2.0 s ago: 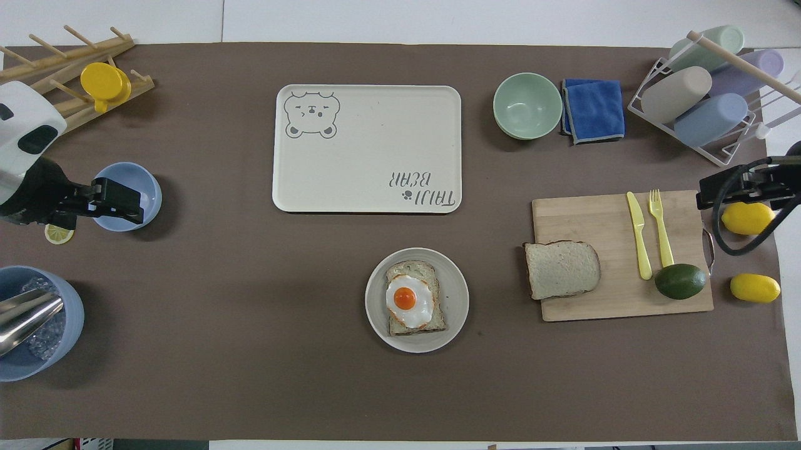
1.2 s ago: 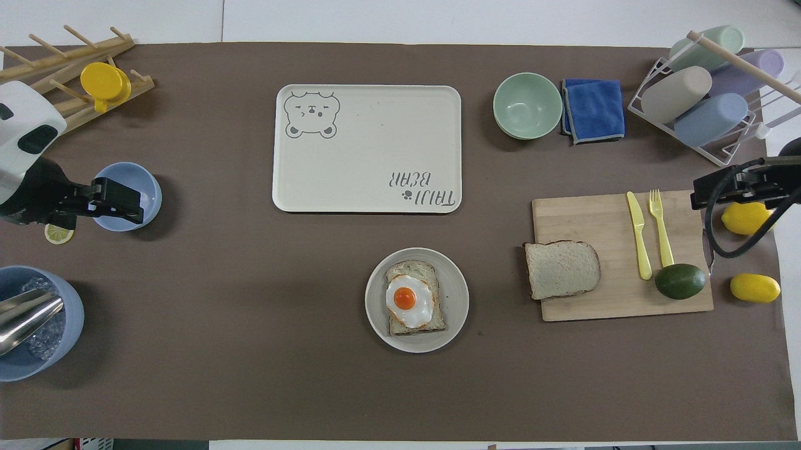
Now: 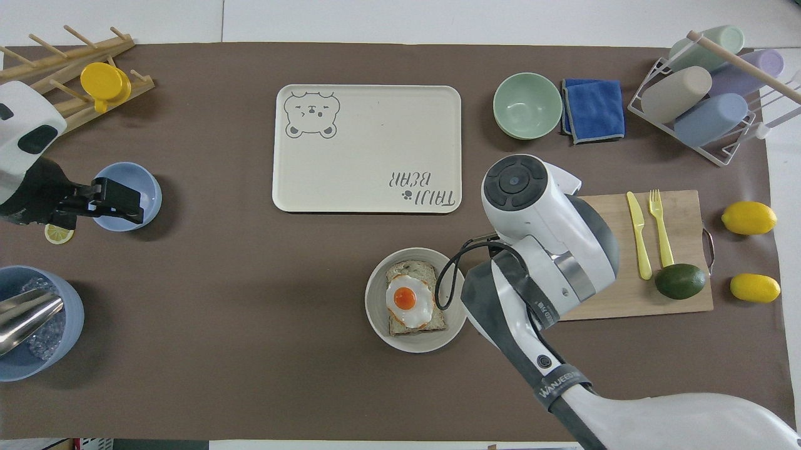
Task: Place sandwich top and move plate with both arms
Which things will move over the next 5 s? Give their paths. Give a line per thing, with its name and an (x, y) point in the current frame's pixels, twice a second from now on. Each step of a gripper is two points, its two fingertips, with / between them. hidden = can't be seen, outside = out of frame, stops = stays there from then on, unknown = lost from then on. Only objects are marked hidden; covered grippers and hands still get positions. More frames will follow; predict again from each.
plain bread slice: hidden (562, 269) (562, 269) (565, 267) (559, 264) (511, 271) (426, 288) (412, 289) (421, 289) hidden (421, 289)
robot's left gripper: (136, 214)/(71, 220) (136, 214)/(71, 220) (136, 214)/(71, 220) (136, 214)/(71, 220) (136, 214)/(71, 220) (136, 214)/(71, 220) (135, 214)/(71, 220) (135, 214)/(70, 220) (135, 212)/(70, 219) (135, 210)/(71, 217) (212, 226)/(153, 233)
robot's right gripper: (560, 242)/(512, 252) (549, 260)/(505, 270) (557, 266)/(516, 277) (561, 271)/(529, 281) (545, 278)/(539, 280) (487, 285)/(483, 287) (413, 307)/(409, 307) (399, 304)/(395, 305) (404, 304)/(385, 307) (431, 275)/(381, 278) (587, 223)/(525, 216)

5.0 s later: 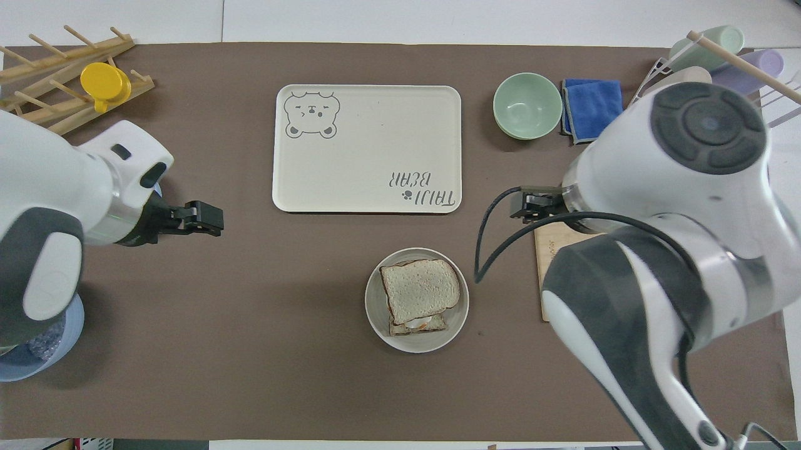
plain bread slice: (421, 289) (421, 289) (421, 289) (421, 289) (421, 289) (421, 289) (424, 290) (404, 246) (379, 169) (364, 136) (365, 133)
round white plate: (417, 300) (417, 300) (417, 300) (417, 300) (417, 300) (417, 300) (419, 301) (398, 260) (377, 185) (364, 152) (364, 149)
bread slice with fried egg: (414, 299) (414, 299) (414, 299) (414, 299) (414, 299) (414, 299) (417, 300) (396, 260) (374, 186) (362, 154) (363, 151)
robot's left gripper: (212, 226)/(153, 233) (336, 293)/(287, 294) (371, 303)/(327, 304) (381, 307)/(347, 308) (379, 306)/(352, 307) (377, 306)/(358, 308) (373, 303)/(371, 304) (350, 267)/(348, 267) (326, 196)/(324, 197) (313, 162)/(312, 163) (319, 160)/(317, 161)
robot's right gripper: (587, 223)/(525, 216) (724, 226)/(657, 219) (746, 224)/(678, 218) (778, 206)/(707, 203) (783, 208)/(711, 205) (783, 214)/(711, 211) (782, 215)/(710, 212) (780, 215)/(709, 212) (787, 216)/(715, 212) stops

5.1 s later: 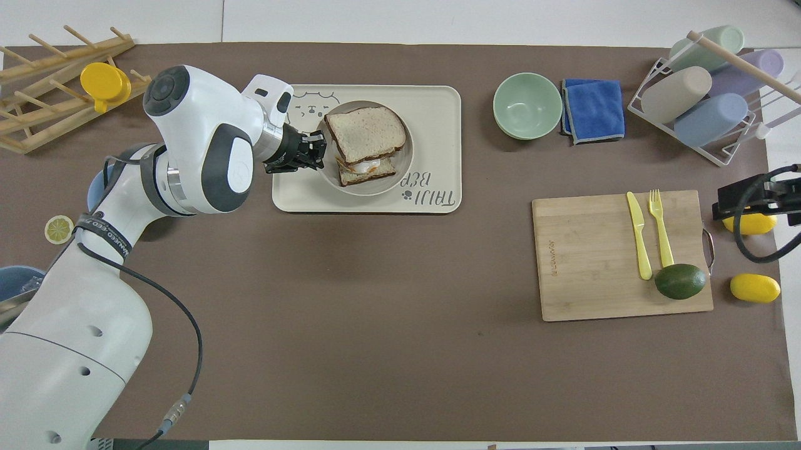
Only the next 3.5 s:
robot's left gripper: (319, 161)/(317, 162) (324, 153)/(304, 162) (261, 136)/(214, 151) (179, 158)/(118, 173) (139, 199)/(74, 214) (169, 215)/(104, 225) (158, 208)/(92, 219) (150, 207)/(85, 218)

